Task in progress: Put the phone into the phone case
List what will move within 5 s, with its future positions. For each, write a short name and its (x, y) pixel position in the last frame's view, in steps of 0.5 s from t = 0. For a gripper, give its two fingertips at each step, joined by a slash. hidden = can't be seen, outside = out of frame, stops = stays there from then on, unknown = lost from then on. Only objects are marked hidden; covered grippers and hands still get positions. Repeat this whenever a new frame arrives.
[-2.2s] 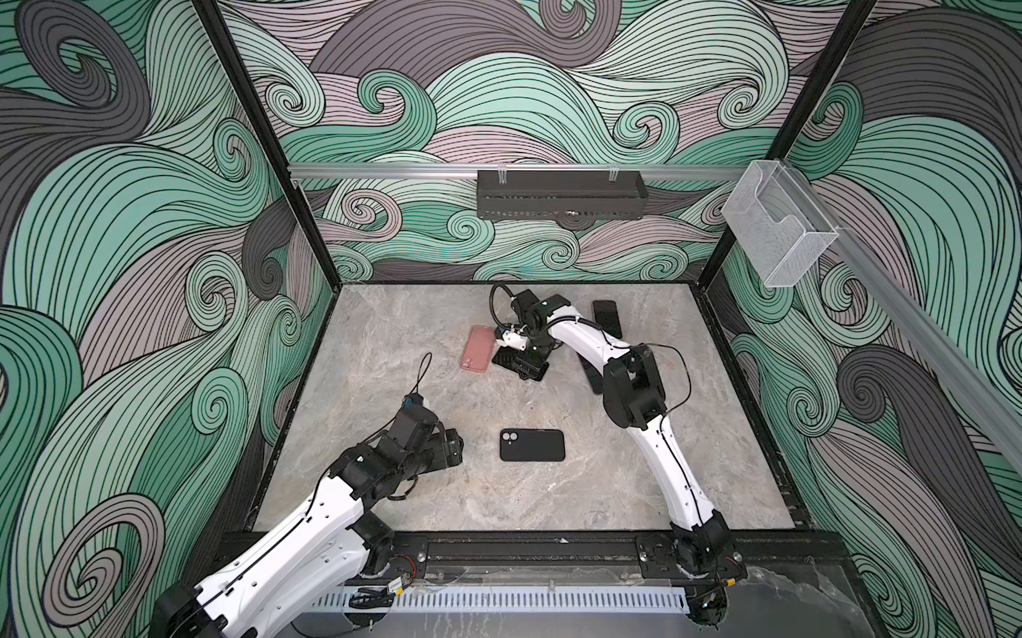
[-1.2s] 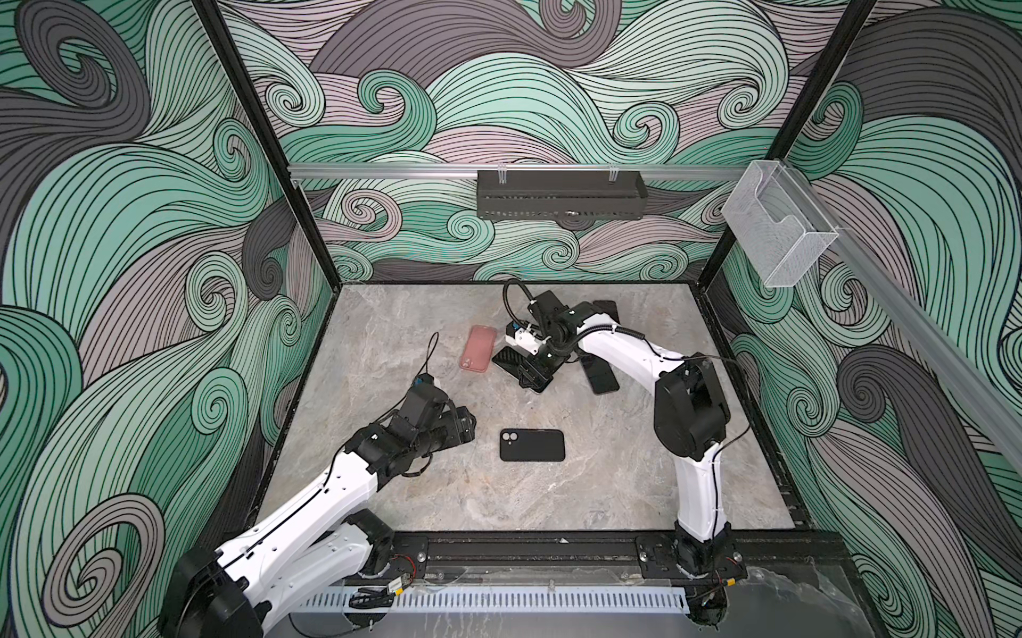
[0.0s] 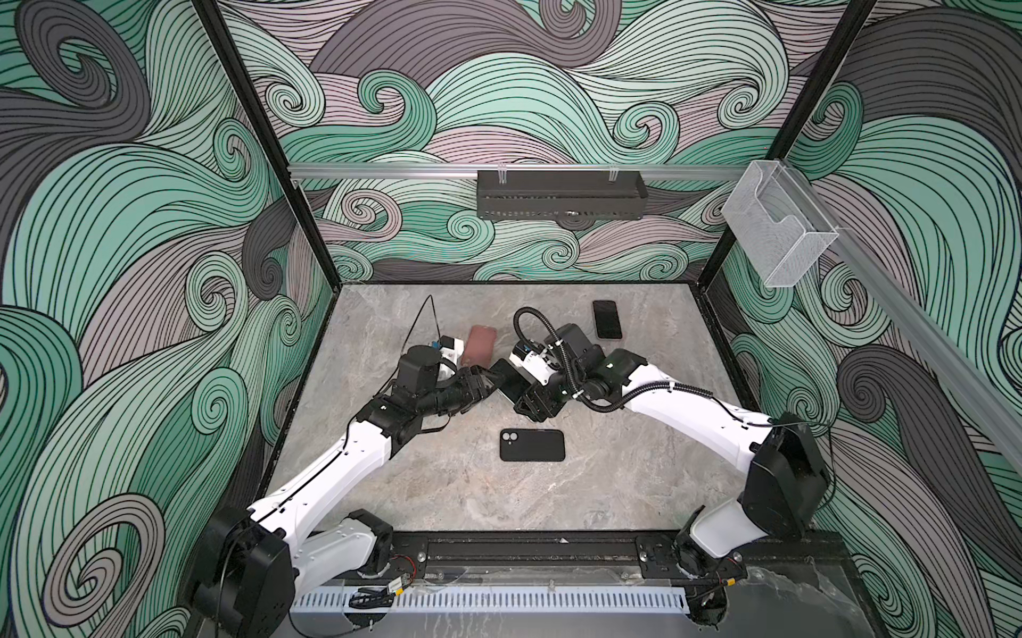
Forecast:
black phone: (517, 388) (512, 386) (513, 386) (516, 386) (518, 410) (526, 443) (532, 460) (531, 461) (524, 452) (522, 412) (523, 380)
robot's left gripper: (489, 388)/(503, 378) (496, 384)/(503, 378) (497, 382)/(499, 380) (501, 378)/(502, 377) (506, 390)/(508, 389) (518, 426)/(519, 427) (529, 439)/(529, 441) (528, 442)/(528, 443) (525, 435)/(528, 444) (506, 414)/(519, 428) (505, 396)/(514, 400)
robot's right gripper: (517, 408)/(534, 389) (511, 410)/(528, 390) (509, 409)/(526, 390) (516, 420)/(537, 393) (547, 400)/(561, 382) (543, 410)/(548, 396) (544, 420)/(543, 411) (543, 432)/(542, 428) (538, 426)/(538, 424) (538, 388)/(539, 387) (545, 356)/(545, 355)

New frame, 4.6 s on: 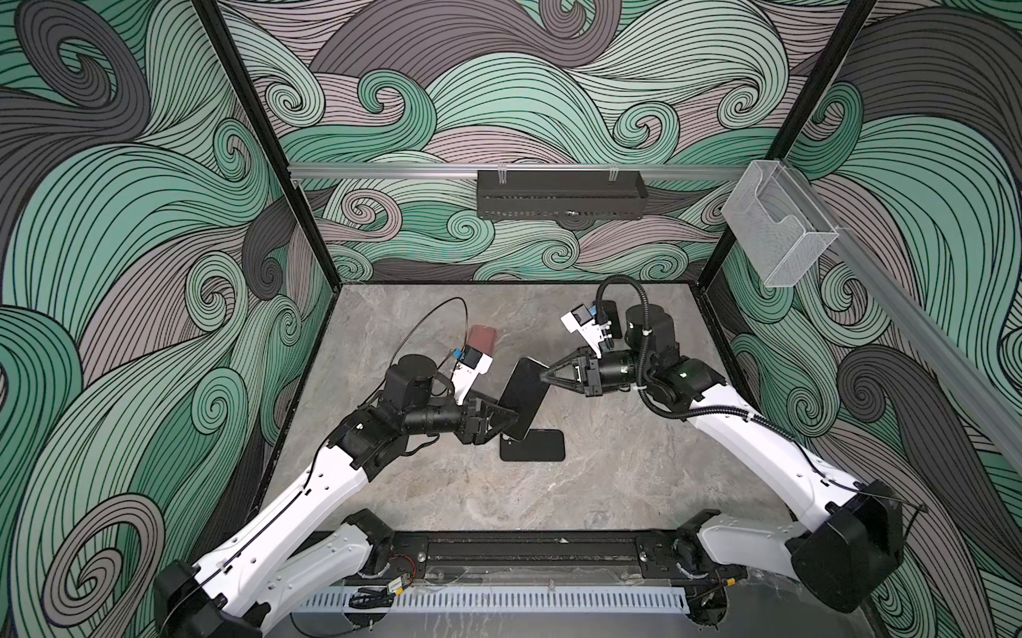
black phone: (522, 399) (524, 373) (530, 383) (538, 395) (543, 403) (547, 398) (564, 410) (567, 430) (559, 431) stops
robot's left gripper: (502, 406)/(517, 418) (508, 394)/(513, 397) (512, 396)/(514, 398) (514, 417)/(515, 418) (517, 418)/(518, 420) (488, 394)/(502, 396) (479, 416)/(497, 413) (479, 432)/(496, 427) (489, 437)/(503, 433) (496, 443)/(504, 441) (501, 449)/(505, 448)
robot's right gripper: (540, 376)/(541, 375) (546, 353)/(547, 352) (549, 364)/(550, 359) (561, 380)/(559, 373) (564, 387)/(564, 386) (564, 384)/(564, 384) (581, 404)/(583, 404) (580, 426)/(583, 426) (573, 423)/(575, 424) stops

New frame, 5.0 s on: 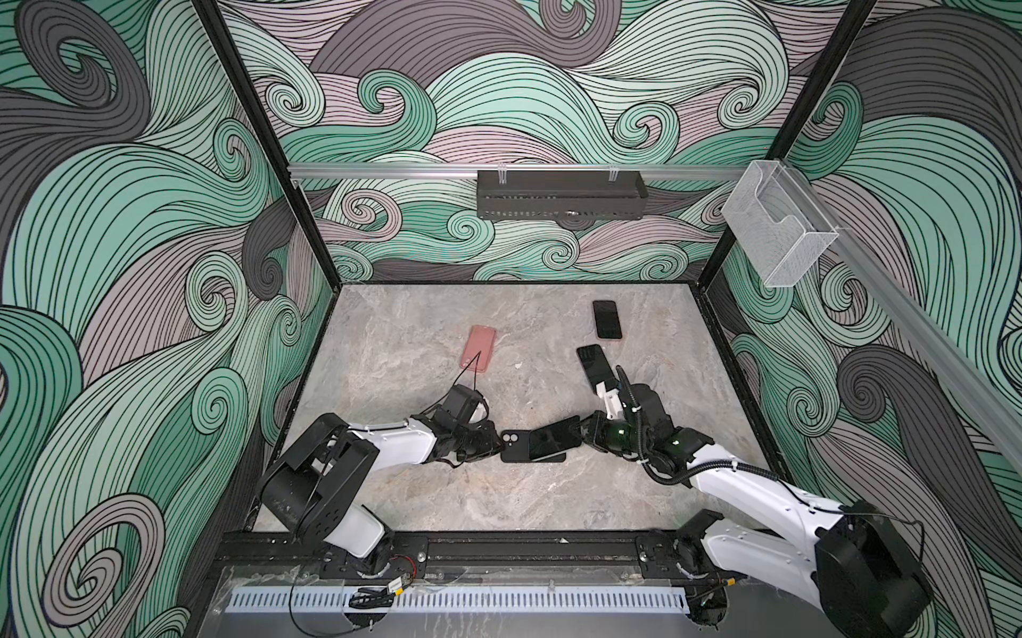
black phone: (556, 437) (545, 435) (538, 435) (537, 435) (537, 441) (537, 444) (531, 444) stops
robot's right gripper: (570, 430)/(572, 431) (561, 427)/(563, 429) (556, 428)/(558, 429) (552, 428)/(554, 429) (553, 439)/(559, 442) (555, 448)/(564, 451) (547, 444)/(554, 446) (539, 442)/(548, 443) (544, 447)/(558, 447) (550, 447)/(561, 446) (549, 454)/(558, 453)

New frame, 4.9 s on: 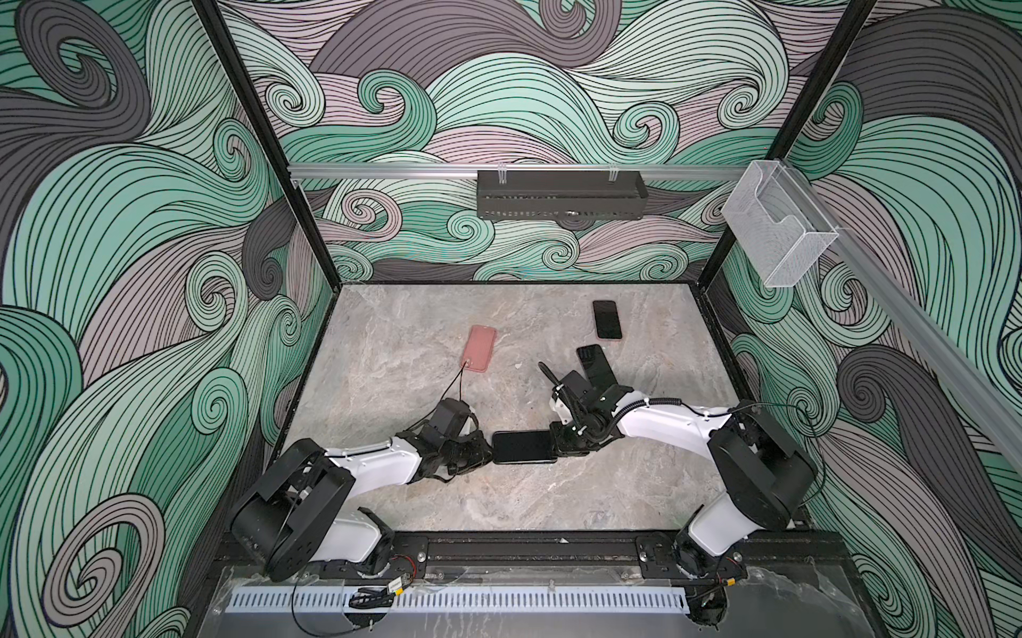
robot's left gripper: (491, 458)/(496, 456) (493, 458)/(496, 456) (493, 457)/(495, 456) (493, 457)/(495, 456) (493, 457)/(495, 456) (493, 457)/(495, 456) (492, 457)/(495, 456) (492, 456)/(494, 456) (485, 459)/(490, 457) (478, 443)/(486, 441) (478, 441)/(485, 439)

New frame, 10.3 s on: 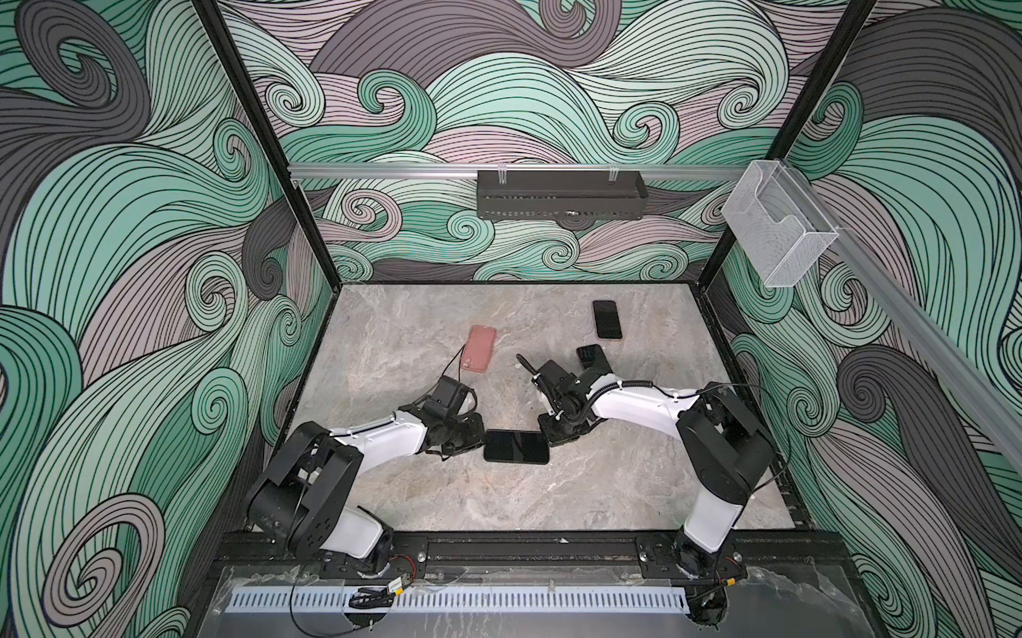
black phone: (517, 445) (517, 445) (517, 445) (517, 445) (517, 445) (517, 445) (517, 445) (517, 445) (518, 447) (521, 440) (530, 415)
black phone case: (517, 447) (517, 447) (517, 447) (517, 447) (517, 447) (517, 447) (517, 447) (517, 447) (518, 447) (521, 442) (530, 416)
robot's left gripper: (484, 442)/(487, 441) (484, 442)/(487, 441) (484, 442)/(487, 441) (484, 442)/(487, 441) (484, 442)/(487, 441) (482, 441)/(485, 440) (445, 436)/(468, 425) (401, 458)/(436, 435) (394, 466)/(432, 443) (395, 460)/(433, 440) (404, 453)/(441, 434)
robot's right gripper: (551, 441)/(555, 440) (550, 441)/(555, 440) (551, 437)/(556, 435) (547, 438)/(552, 437) (545, 439)/(550, 438) (545, 440)/(550, 438) (527, 439)/(551, 411) (518, 461)/(527, 423) (510, 465)/(515, 428) (513, 455)/(522, 429) (518, 400)/(540, 384)

